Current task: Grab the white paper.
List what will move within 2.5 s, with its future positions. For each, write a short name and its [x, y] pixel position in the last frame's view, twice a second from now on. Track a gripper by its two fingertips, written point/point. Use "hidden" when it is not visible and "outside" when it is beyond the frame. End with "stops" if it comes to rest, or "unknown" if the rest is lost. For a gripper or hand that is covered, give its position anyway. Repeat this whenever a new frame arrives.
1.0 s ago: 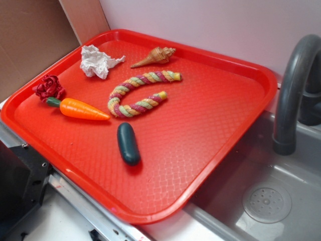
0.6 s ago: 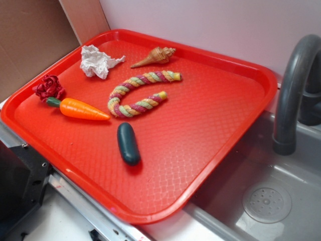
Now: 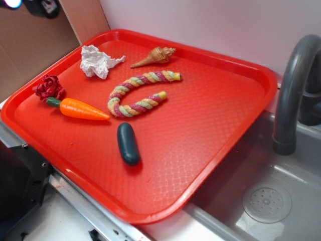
crumpled white paper: [98, 62] [98, 62] [98, 62] [98, 62] [96, 63] [90, 65]
robot's right gripper: [15, 2]/[47, 8] [42, 23]/[73, 28] [67, 44]/[92, 51] [82, 56]/[102, 65] [86, 61]/[96, 64] [83, 53]/[89, 56]

